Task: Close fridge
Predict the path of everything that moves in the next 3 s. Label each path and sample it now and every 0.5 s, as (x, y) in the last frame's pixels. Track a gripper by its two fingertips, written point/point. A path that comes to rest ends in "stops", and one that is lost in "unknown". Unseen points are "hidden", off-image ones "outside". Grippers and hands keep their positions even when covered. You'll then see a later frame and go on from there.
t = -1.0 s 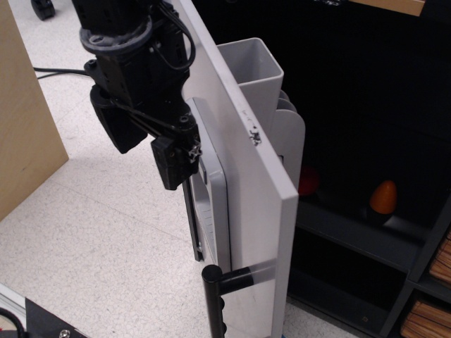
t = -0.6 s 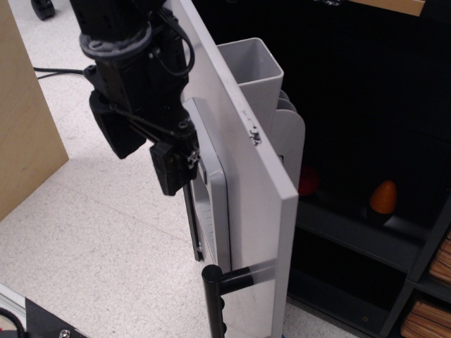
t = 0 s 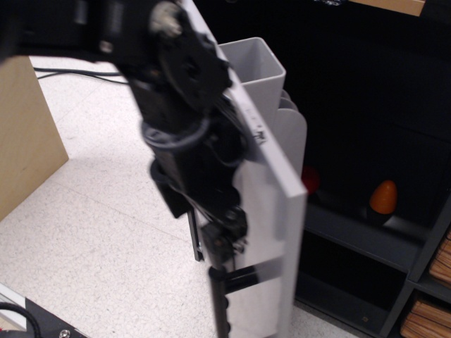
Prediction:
gray toy fridge door: (242, 169) (270, 165) (293, 156) (298, 149) (300, 145) stops
black robot gripper: (178, 217)/(220, 268) (247, 205)/(297, 247) (313, 168)/(374, 196) (344, 144)/(405, 168) (373, 126)/(437, 146) (363, 129)/(426, 150) (314, 149)/(378, 175)

